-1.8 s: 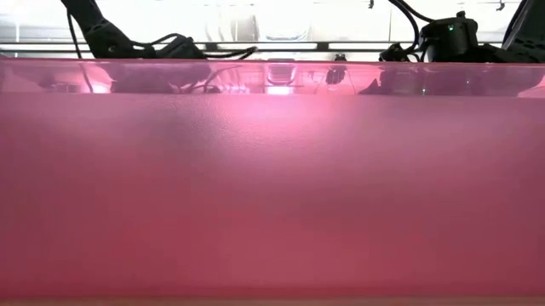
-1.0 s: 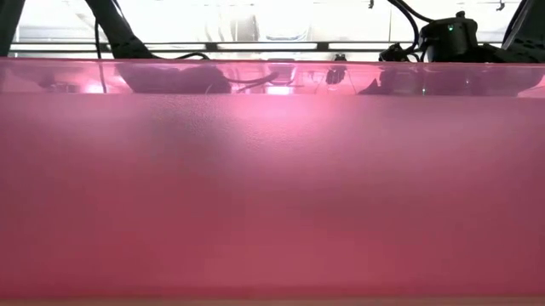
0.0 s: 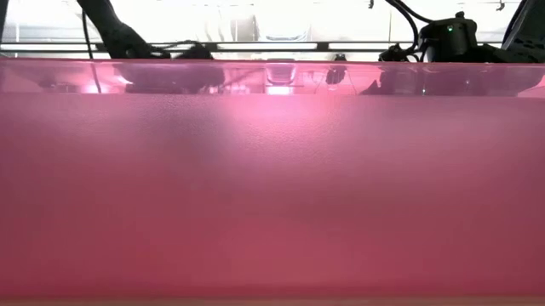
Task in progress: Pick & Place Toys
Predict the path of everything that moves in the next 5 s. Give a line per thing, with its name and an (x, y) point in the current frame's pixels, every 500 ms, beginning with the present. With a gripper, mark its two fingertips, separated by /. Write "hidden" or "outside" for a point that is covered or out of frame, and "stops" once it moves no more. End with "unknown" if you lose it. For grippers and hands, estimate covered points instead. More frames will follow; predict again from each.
left gripper: (204, 178)/(221, 174) (229, 129)/(246, 128) (255, 136)/(272, 136) (257, 142)/(281, 142) (254, 143)/(286, 143) (244, 141)/(283, 141) (207, 128)/(245, 128) (166, 129)/(204, 129) (164, 134)/(200, 134) (162, 140)/(196, 140) (162, 140)/(196, 140)
right gripper: (347, 104)/(375, 105) (347, 105)/(375, 107) (347, 105)/(375, 107) (347, 105)/(375, 107) (347, 105)/(375, 107) (347, 107)/(375, 109) (344, 120)/(371, 121) (325, 145)/(356, 145) (312, 147)/(346, 149) (298, 149)/(336, 153) (285, 174)/(324, 178)

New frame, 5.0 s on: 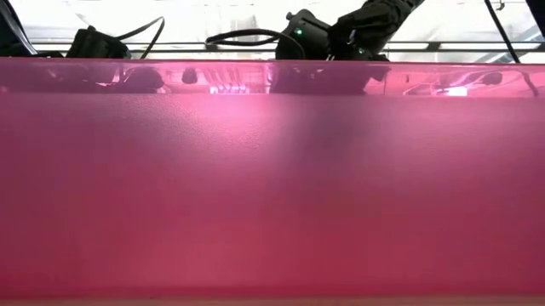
right gripper: (285, 174)/(324, 178) (285, 191)/(324, 196) (285, 187)/(324, 191) (291, 190)/(318, 194) (294, 191)/(315, 196) (286, 179)/(307, 184) (246, 119)/(264, 127) (247, 123)/(264, 128) (279, 166)/(299, 170) (295, 191)/(323, 196) (304, 176)/(342, 180)

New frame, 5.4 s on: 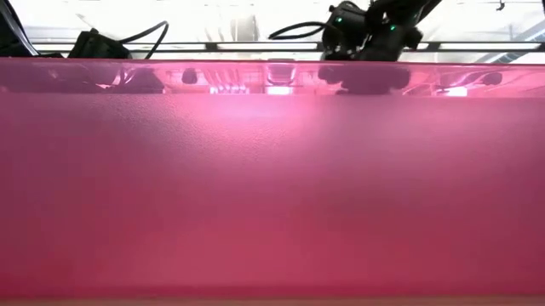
green toy block: hidden hidden hidden hidden hidden (294, 39) (286, 79) (280, 100) hidden hidden hidden
right gripper: (332, 144)/(370, 149) (383, 153)/(417, 153) (379, 187)/(413, 187) (351, 147)/(379, 147) (324, 107)/(345, 108) (296, 66)/(311, 68) (292, 97)/(306, 101) (288, 130)/(307, 134) (298, 173)/(326, 177) (300, 170)/(337, 174) (307, 191)/(341, 195)

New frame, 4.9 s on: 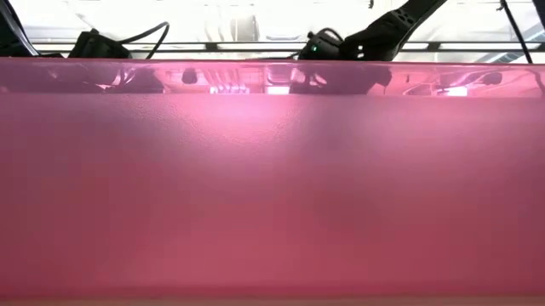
right gripper: (307, 187)/(341, 191) (311, 208)/(345, 212) (311, 208)/(345, 212) (311, 204)/(345, 208) (307, 196)/(341, 200) (309, 198)/(343, 202) (311, 200)/(345, 204) (311, 200)/(345, 204) (311, 217)/(345, 221) (315, 212)/(336, 217) (302, 191)/(324, 196)

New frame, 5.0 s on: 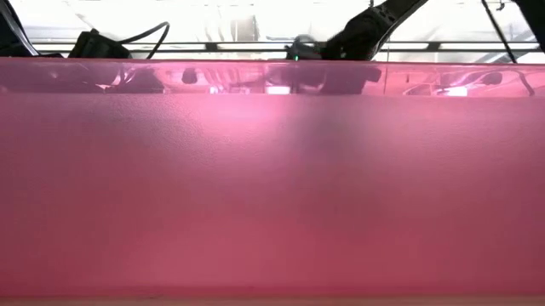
right gripper: (302, 191)/(324, 196) (253, 152)/(274, 157) (249, 158)/(271, 162) (275, 175)/(300, 179) (278, 178)/(313, 183) (256, 148)/(295, 152) (264, 160)/(301, 164) (280, 185)/(315, 189) (290, 201)/(324, 206) (292, 206)/(326, 210) (293, 210)/(327, 214)

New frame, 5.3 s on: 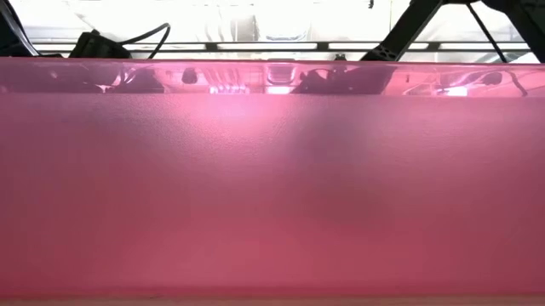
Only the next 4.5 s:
right gripper: (294, 212)/(328, 217) (297, 216)/(322, 220) (296, 209)/(317, 213) (273, 181)/(295, 185) (269, 172)/(291, 176) (285, 183)/(307, 187) (278, 179)/(315, 184) (278, 141)/(307, 148) (278, 49)/(286, 61) (334, 88)/(351, 78)

